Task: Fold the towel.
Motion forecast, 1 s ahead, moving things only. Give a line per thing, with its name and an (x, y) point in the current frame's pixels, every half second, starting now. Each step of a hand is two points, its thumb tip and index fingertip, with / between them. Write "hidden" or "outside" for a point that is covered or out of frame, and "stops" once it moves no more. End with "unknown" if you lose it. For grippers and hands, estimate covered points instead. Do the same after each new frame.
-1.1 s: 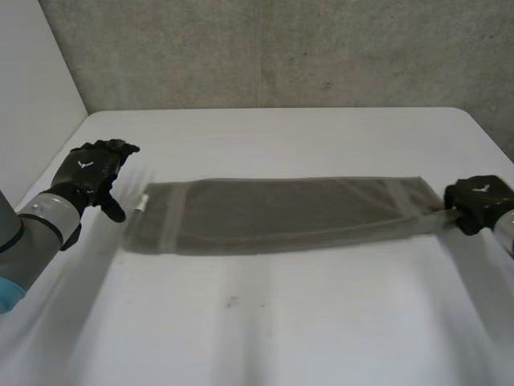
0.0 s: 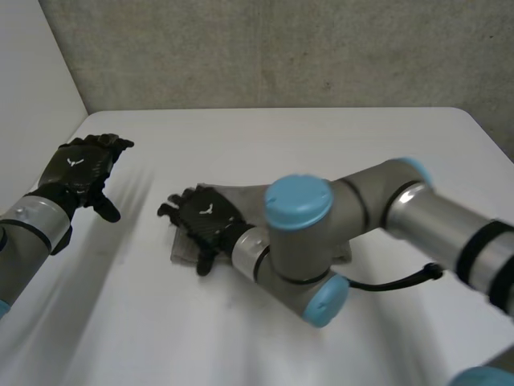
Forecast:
left hand: (116, 219)/(133, 144) (152, 213)/(174, 136) (158, 202)/(169, 120)
right hand: (202, 273)/(159, 213) (345, 261)/(326, 227) (337, 231)/(324, 211)

